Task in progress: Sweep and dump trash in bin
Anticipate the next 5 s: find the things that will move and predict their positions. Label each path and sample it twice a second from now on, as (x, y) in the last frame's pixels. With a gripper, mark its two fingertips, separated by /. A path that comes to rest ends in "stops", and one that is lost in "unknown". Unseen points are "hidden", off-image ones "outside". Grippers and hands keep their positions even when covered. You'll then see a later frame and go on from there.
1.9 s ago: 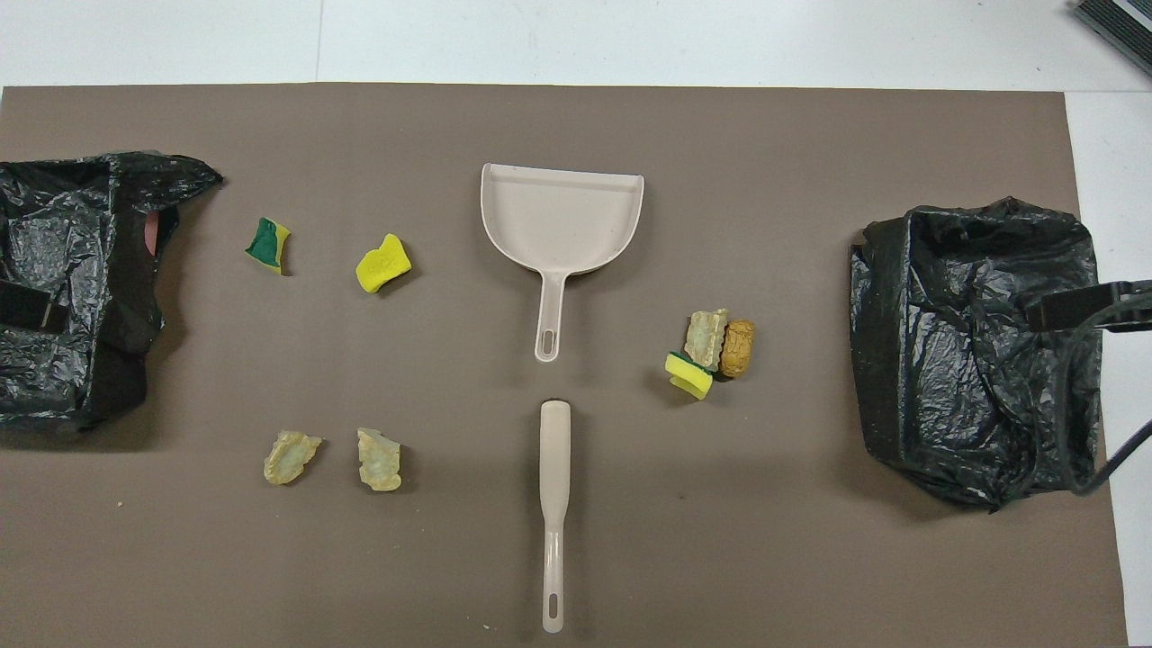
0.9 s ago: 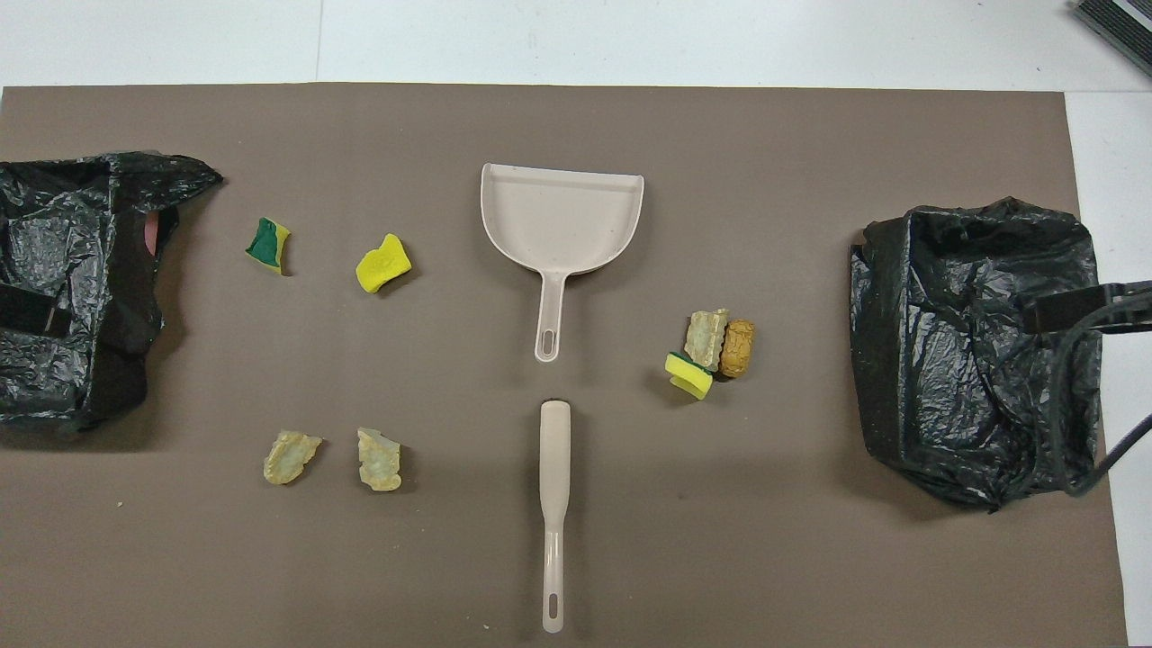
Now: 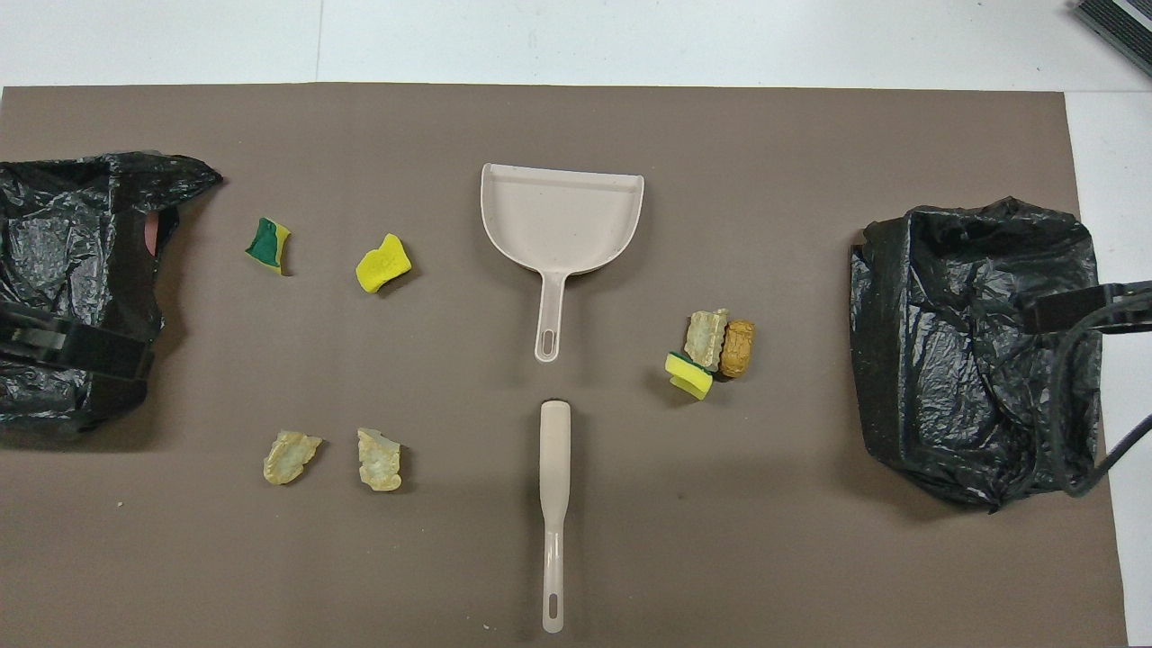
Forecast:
beige hand brush: (554, 511) (554, 511) (554, 511) (554, 511) (554, 511) (537, 501) (463, 452) (303, 338) (205, 268) (219, 287) (288, 297)
green sponge piece: (268, 245) (268, 245) (268, 245) (268, 245) (268, 245) (268, 245) (268, 245) (268, 245) (268, 245) (271, 245) (341, 255)
robot's left gripper: (187, 381)/(78, 360) (396, 460)/(303, 442) (514, 511)/(439, 491) (580, 550)/(511, 535) (579, 559)/(524, 548) (559, 557)/(540, 552) (463, 493)/(443, 488) (307, 382)/(286, 380) (202, 311)/(181, 309) (215, 332)/(195, 330) (308, 346)/(289, 343)
robot's right gripper: (1131, 315)/(1030, 319) (1127, 317)/(1027, 321) (1123, 320)/(1024, 324) (1122, 320)/(1023, 324) (1119, 322)/(1020, 326) (1118, 322)/(1018, 327) (1032, 323)/(935, 332) (763, 321)/(680, 305) (610, 320)/(541, 308) (595, 310)/(529, 305) (566, 312)/(542, 311)

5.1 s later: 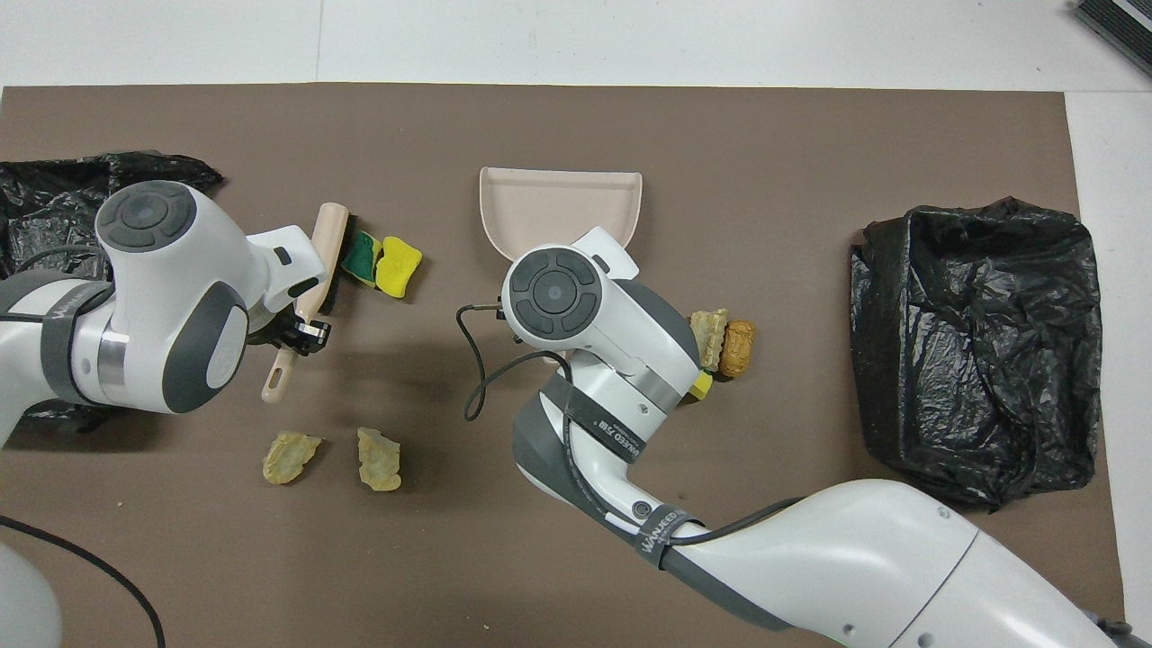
beige dustpan: (560, 239) (553, 239) (542, 236) (505, 325) (500, 330) stops
beige hand brush: (308, 299) (276, 317) (237, 373) (243, 548) (306, 540) (333, 481) (348, 378) (338, 353) (305, 408) (358, 409) (422, 401)
small croissant: (290, 457) (290, 457) (290, 457) (290, 457) (304, 445) hidden (330, 375) (329, 372) (328, 369) (382, 343) (460, 337)
robot's left gripper: (306, 351)/(287, 350) (256, 407)/(233, 412) (249, 497)/(227, 508) (272, 584)/(251, 598) (366, 576)/(349, 592) (384, 488)/(371, 505) (411, 375)/(399, 391) (374, 362)/(357, 375) (330, 440)/(312, 452) (379, 438)/(360, 446) (453, 450)/(433, 452)
robot's right gripper: (565, 312)/(543, 311) (589, 304)/(568, 314) (612, 331)/(602, 352) (590, 344)/(582, 364) stops

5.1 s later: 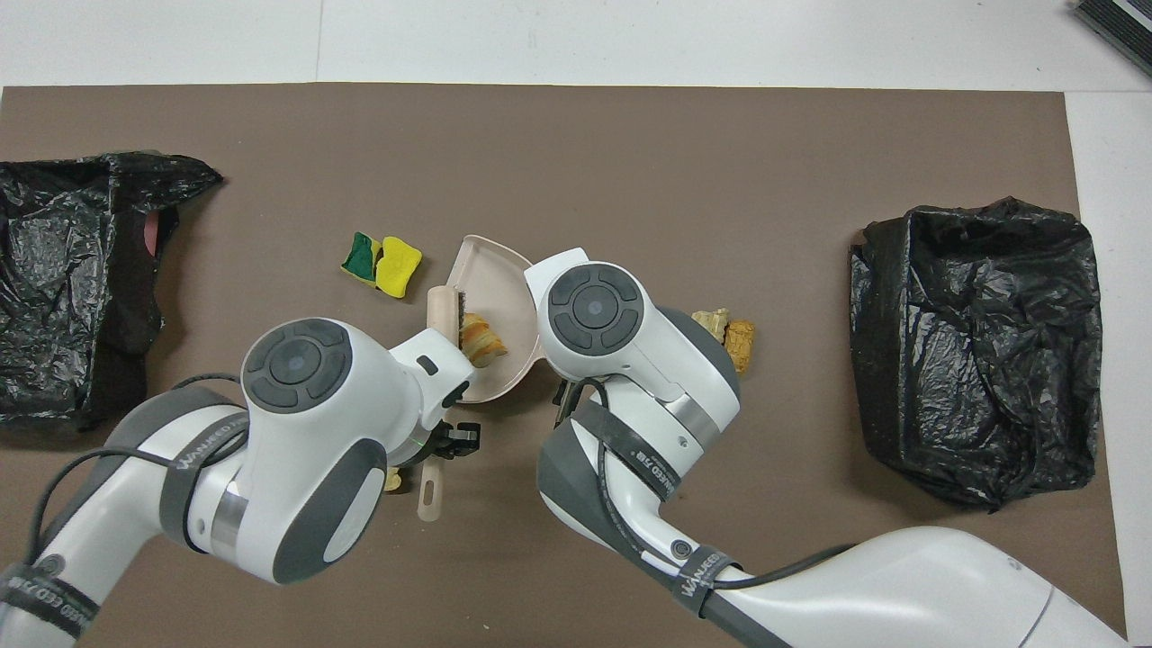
beige dustpan: (499, 331) (499, 331) (497, 329) (497, 329) (497, 329) (505, 336) (529, 389) (525, 428) (503, 427) stops
beige hand brush: (437, 400) (320, 309) (275, 276) (312, 298) (351, 326) (377, 384) (333, 483) (357, 525) (399, 517) (421, 517) (433, 525)
green sponge piece: (362, 257) (362, 257) (362, 257) (371, 264) (415, 290) (492, 321) (515, 374) (509, 415) (483, 417) stops
yellow sponge piece: (398, 266) (398, 266) (398, 266) (406, 270) (446, 285) (508, 292) (520, 339) (514, 378) (495, 381) stops
small croissant: (481, 338) (479, 338) (477, 337) (477, 337) (477, 338) (518, 356) (544, 406) (539, 445) (515, 446) stops
small croissant: (378, 461) (378, 461) (378, 461) (378, 461) (378, 461) (378, 461) (378, 461) (389, 456) (412, 446) (435, 445) (450, 450)
robot's left gripper: (452, 447)/(432, 447) (320, 365)/(301, 359) (260, 322)/(243, 315) (296, 340)/(279, 332) (385, 401)/(368, 394) (352, 437)/(330, 435) (355, 520)/(333, 530) (384, 562)/(365, 573) (425, 557)/(405, 562) (449, 560)/(428, 563) (459, 589)/(436, 589)
robot's right gripper: (585, 347)/(577, 367) (585, 347)/(577, 367) (583, 344)/(575, 365) (582, 344)/(575, 365) (582, 344)/(575, 365) (585, 342)/(579, 364) (638, 363)/(638, 387) (612, 422)/(612, 445) (597, 428)/(594, 451) stops

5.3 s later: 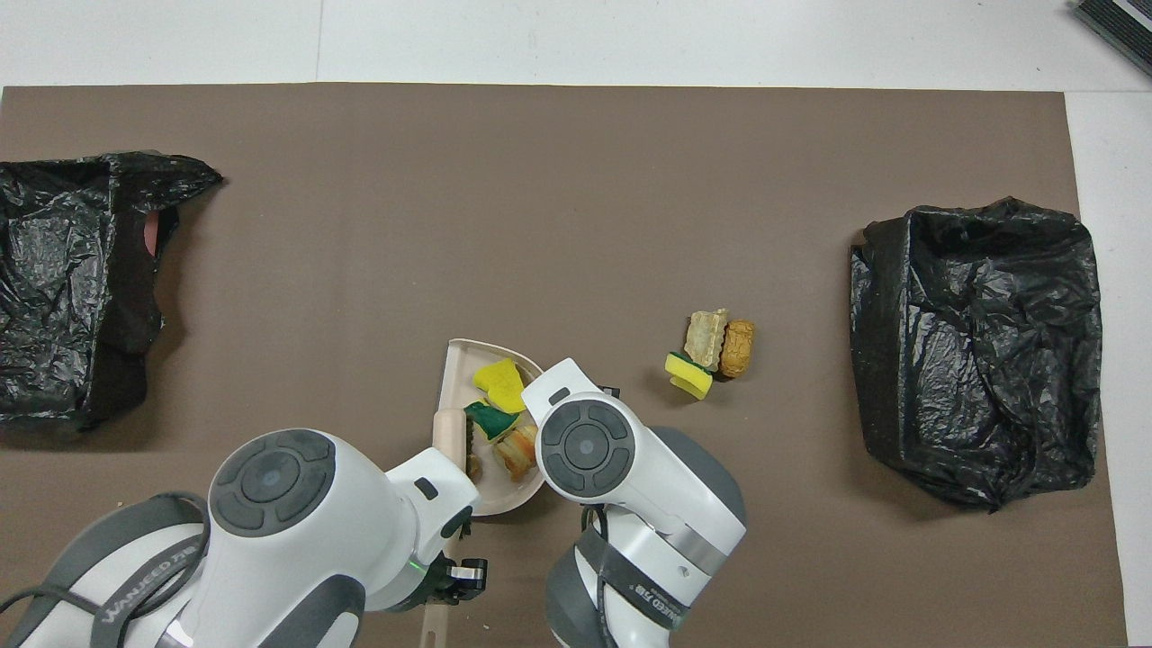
beige dustpan: (508, 428) (573, 397) (729, 331) (877, 314) (1062, 375) (1078, 398) (1090, 403) (1101, 407) (1088, 418) (922, 365) (725, 303)
beige hand brush: (441, 531) (423, 516) (462, 529) (509, 571) (530, 598) stops
green sponge piece: (491, 419) (556, 388) (713, 324) (845, 307) (1021, 354) (983, 379) (968, 381) (973, 375) (974, 374) hidden (974, 374)
yellow sponge piece: (500, 383) (568, 350) (729, 282) (865, 265) (1032, 314) (1008, 344) (1010, 367) (940, 356) (936, 356) hidden (936, 356)
small croissant: (517, 450) (584, 421) (747, 361) (877, 348) (1065, 383) (1020, 414) (990, 427) (985, 427) (985, 427) hidden (985, 427)
small croissant: (461, 454) (519, 427) (670, 367) (807, 352) (963, 392) (928, 406) (925, 405) (925, 405) (925, 405) hidden hidden
robot's left gripper: (424, 564)/(401, 566) (413, 539)/(391, 540) (486, 585)/(465, 586) outside (544, 646)/outside (553, 645)/(510, 646) (542, 518)/(466, 518) (369, 366)/(278, 357) (183, 324)/(77, 309) (113, 315)/outside (110, 315)/outside
robot's right gripper: (604, 428)/(600, 451) (689, 395)/(686, 420) (901, 334)/(896, 360) (1131, 343)/(1131, 370) outside outside outside outside outside (1089, 414)/(1076, 446) (800, 407)/(773, 421)

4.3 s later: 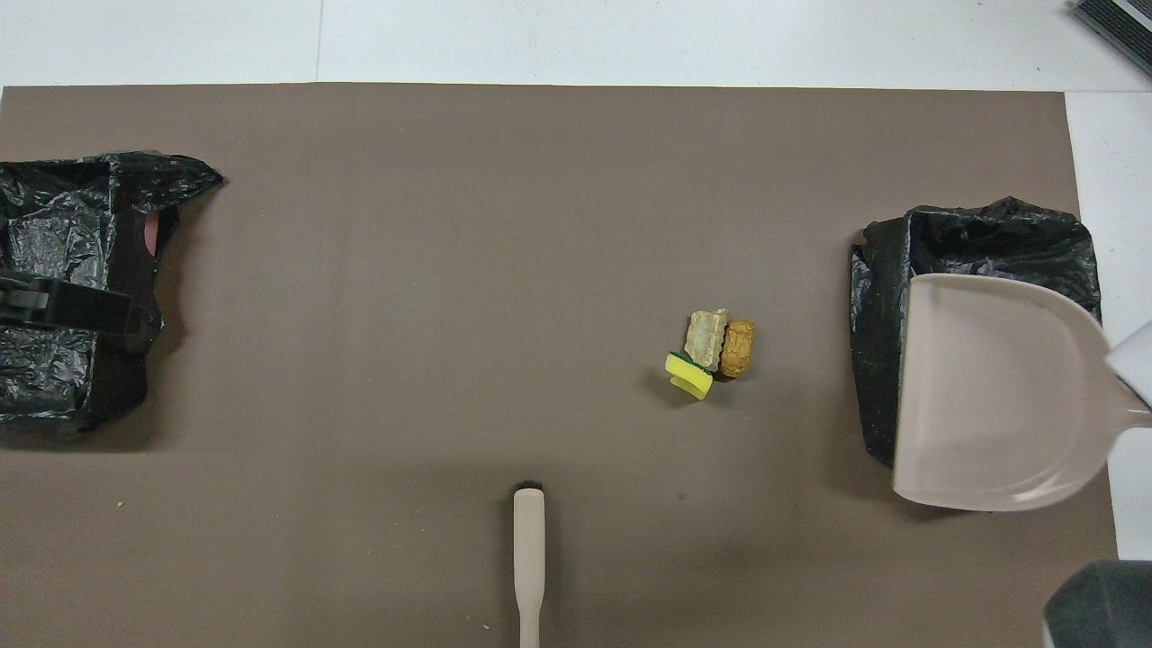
beige dustpan: (1015, 394) (818, 332) (638, 281) (527, 257) (500, 257) stops
robot's left gripper: (133, 319)/(22, 306) (112, 311)/outside (108, 318)/outside (97, 321)/outside (97, 321)/outside (97, 321)/outside (99, 323)/outside (246, 296)/(145, 289) (456, 317)/(379, 317) (516, 324)/(450, 327) (527, 328)/(463, 330)
robot's right gripper: outside (934, 427)/(910, 450) (662, 384)/(636, 389) (521, 348)/(498, 347) (512, 344)/(489, 344) (545, 343)/(475, 346) (567, 471)/(486, 476) (574, 597)/(498, 611) (567, 618)/(498, 629) (555, 627)/(513, 633) (544, 632)/(526, 635)

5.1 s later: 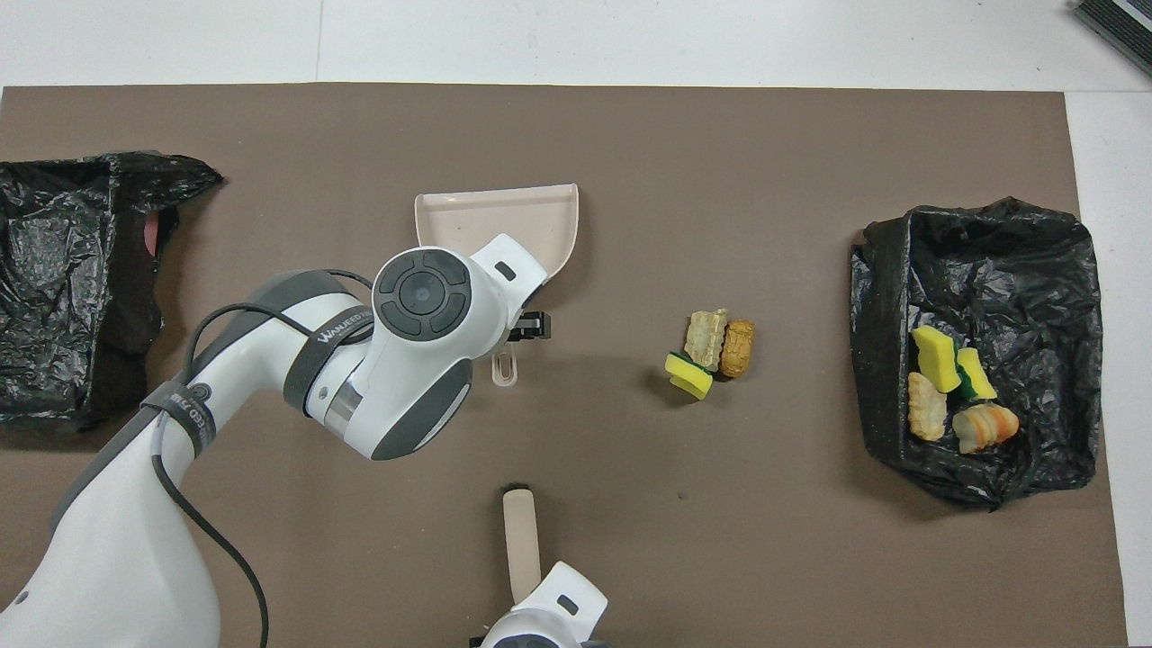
beige dustpan: (499, 259) (499, 259) (506, 270) (518, 301) (526, 322) (557, 376) (550, 376) (508, 362) (358, 331) (154, 320) (0, 320)
beige hand brush: (527, 598) (627, 551) (784, 417) (811, 395) (812, 396) (705, 420) (650, 413) (649, 439) (569, 529) (533, 552) (545, 547)
small croissant: (706, 338) (706, 338) (706, 338) (706, 338) (706, 338) (617, 353) (538, 348) (493, 333) (351, 302) (158, 293) hidden
brown nugget: (738, 347) (738, 347) (738, 347) (738, 347) (738, 347) (647, 369) (567, 382) (519, 370) (371, 343) (173, 333) (0, 331)
yellow sponge piece with green edge: (689, 374) (689, 374) (689, 374) (689, 374) (689, 374) (623, 404) (584, 417) (539, 405) (393, 379) (196, 372) (4, 365)
robot's left gripper: (526, 330)/(465, 332) (515, 334)/(492, 334) (473, 348)/(453, 337) (441, 368)/(432, 347) (464, 408)/(459, 386) (463, 410)/(459, 387) (454, 397)/(452, 375) (403, 363)/(402, 340) (227, 352)/(227, 326) outside outside
robot's right gripper: (551, 633)/(531, 635) (672, 578)/(651, 581) (805, 441)/(785, 446) (830, 416)/(812, 422) (757, 439)/(740, 444) (646, 468)/(629, 473) (651, 452)/(632, 456) (680, 507)/(658, 509) (579, 570)/(557, 571) (551, 580)/(532, 581) (560, 578)/(540, 579)

